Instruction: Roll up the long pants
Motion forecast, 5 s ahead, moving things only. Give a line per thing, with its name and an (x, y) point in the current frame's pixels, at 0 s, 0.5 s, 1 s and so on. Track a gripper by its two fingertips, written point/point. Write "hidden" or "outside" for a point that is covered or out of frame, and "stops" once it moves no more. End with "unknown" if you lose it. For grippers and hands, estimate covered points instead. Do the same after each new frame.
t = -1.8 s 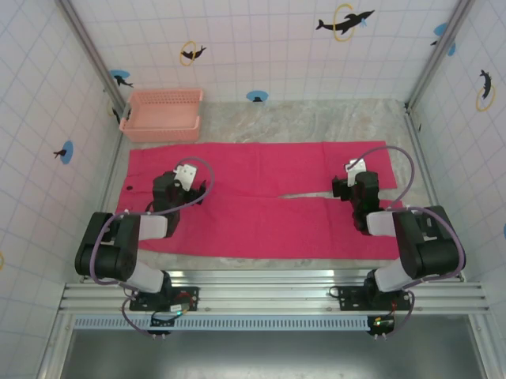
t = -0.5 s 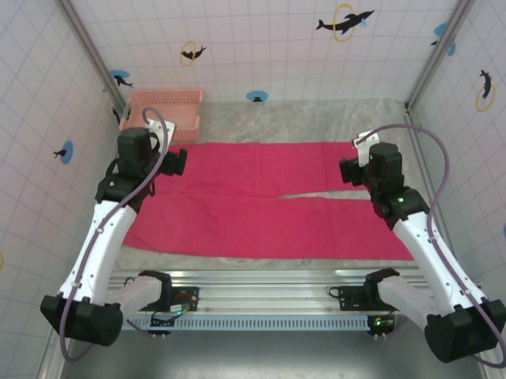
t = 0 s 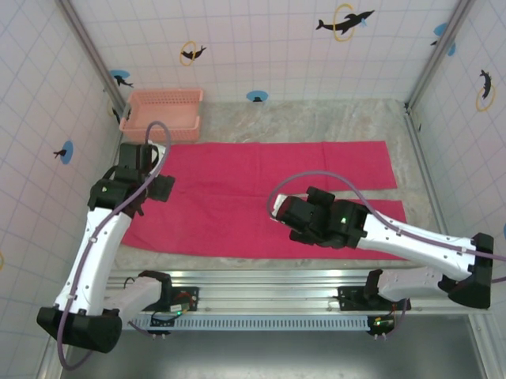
red long pants: (263, 201) (263, 201) (263, 201) (263, 201) (263, 201) (262, 197) (262, 195) (262, 194) (261, 192) (261, 189) (261, 185)
robot's left gripper: (133, 170)/(165, 182) (133, 156)/(163, 172) (132, 152)/(162, 168) (131, 152)/(162, 168) (133, 163)/(162, 180) (168, 194)/(185, 220) (184, 206)/(196, 233) (199, 210)/(208, 237) (207, 213)/(215, 237) (203, 208)/(203, 209) (199, 164)/(199, 164)
robot's right gripper: (300, 223)/(312, 193) (295, 260)/(300, 236) (296, 266)/(299, 249) (294, 264)/(298, 251) (299, 251)/(299, 251) (298, 221)/(298, 221) (295, 203)/(295, 203) (298, 196)/(298, 196) (294, 189)/(295, 188) (300, 191)/(300, 191) (301, 176)/(301, 176)

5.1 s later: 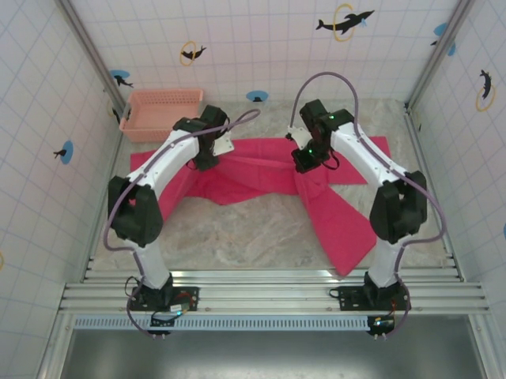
red long pants: (261, 184) (260, 178) (260, 176) (260, 176) (260, 176) (256, 170) (255, 169) (254, 168) (253, 167) (255, 166) (257, 165)
robot's left gripper: (200, 160)/(200, 160) (202, 141)/(205, 147) (190, 138)/(204, 157) (195, 138)/(210, 157) (195, 140)/(210, 159) (193, 137)/(208, 157) (192, 143)/(207, 163) (190, 150)/(203, 171) (169, 171)/(183, 193) (169, 195)/(179, 207) (163, 180)/(163, 180)
robot's right gripper: (299, 171)/(300, 170) (298, 146)/(302, 144) (308, 149)/(324, 141) (290, 227)/(306, 216) (292, 243)/(300, 237) (328, 187)/(330, 186) (370, 150)/(372, 149) (377, 123)/(390, 121) (362, 133)/(380, 132) (361, 127)/(379, 126) (362, 128)/(380, 127)

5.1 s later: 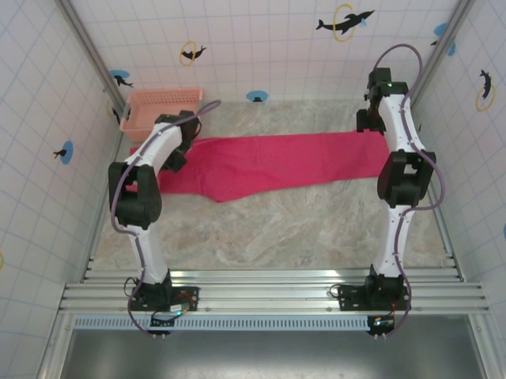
robot's left gripper: (159, 169)/(159, 169) (137, 142)/(153, 154) (134, 145)/(153, 161) (145, 130)/(164, 148) (154, 162)/(168, 178) (160, 164)/(160, 165) (128, 142)/(131, 145) (115, 141)/(133, 154) (158, 135)/(178, 151) (206, 151)/(226, 165) (214, 159)/(236, 171)
robot's right gripper: (362, 130)/(381, 129) (365, 151)/(384, 150) (380, 170)/(400, 179) (371, 167)/(389, 178) (365, 176)/(381, 186) (366, 173)/(382, 183) (371, 173)/(387, 184) (383, 179)/(401, 192) (383, 181)/(397, 196) (383, 160)/(395, 175) (385, 163)/(386, 164)

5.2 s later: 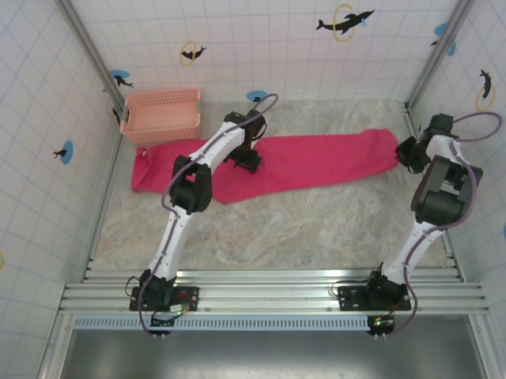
red long pants: (262, 165) (287, 174) (270, 175) (252, 176) (242, 178) (238, 182) (236, 183) (236, 183) (241, 181) (253, 182) (270, 187)
robot's left gripper: (228, 163)/(250, 173) (265, 179)/(289, 184) (263, 165)/(288, 163) (142, 164)/(169, 154) (146, 186)/(172, 177) (135, 190)/(161, 180) (142, 204)/(167, 195) (153, 200)/(178, 193) (166, 198)/(191, 194) (197, 182)/(222, 184) (232, 160)/(256, 158)
robot's right gripper: (396, 158)/(397, 159) (412, 138)/(412, 139) (339, 107)/(340, 108) (249, 128)/(251, 129) (185, 151)/(187, 152) (180, 177)/(196, 177) (274, 135)/(293, 132) (291, 159)/(309, 155) (290, 164)/(299, 163) (310, 169)/(311, 169) (325, 216)/(328, 216)

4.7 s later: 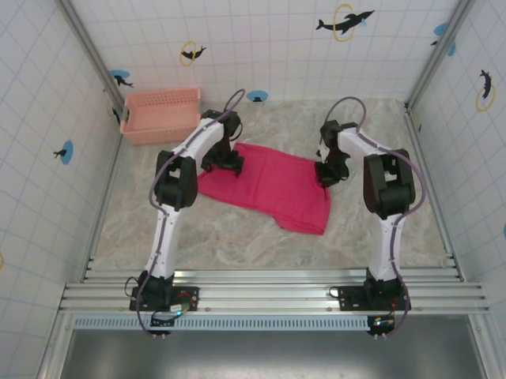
robot's left gripper: (212, 174)/(236, 177) (245, 147)/(267, 140) (258, 132)/(273, 120) (222, 100)/(245, 100) (196, 197)/(221, 199) (179, 195)/(207, 200) (172, 187)/(199, 195) (177, 188)/(203, 196) (179, 189)/(204, 198) (188, 184)/(212, 196) (205, 183)/(224, 196)
robot's right gripper: (323, 187)/(324, 187) (307, 224)/(313, 224) (293, 228)/(312, 226) (303, 230)/(311, 211) (296, 243)/(297, 227) (271, 240)/(272, 233) (281, 241)/(283, 223) (286, 239)/(286, 225) (282, 239)/(283, 236) (271, 229)/(273, 227) (274, 216)/(276, 215)

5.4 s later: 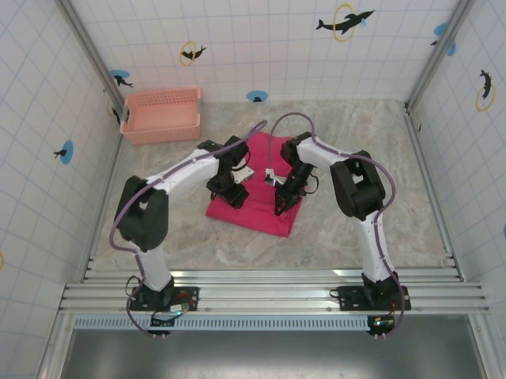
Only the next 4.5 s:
red long pants: (260, 182) (260, 182) (261, 181) (261, 181) (262, 185) (264, 183) (265, 176) stops
robot's left gripper: (222, 194)/(239, 207) (229, 192)/(246, 204) (230, 191)/(247, 204) (229, 191)/(246, 205) (215, 177)/(235, 192) (209, 169)/(230, 186) (228, 162)/(248, 177) (234, 170)/(253, 184) stops
robot's right gripper: (278, 215)/(280, 214) (287, 211)/(296, 198) (275, 238)/(279, 220) (273, 227)/(273, 224) (267, 228)/(268, 226) (276, 207)/(277, 207) (280, 201)/(282, 201) (288, 183)/(297, 181) (276, 216)/(281, 199) (276, 215)/(278, 200)

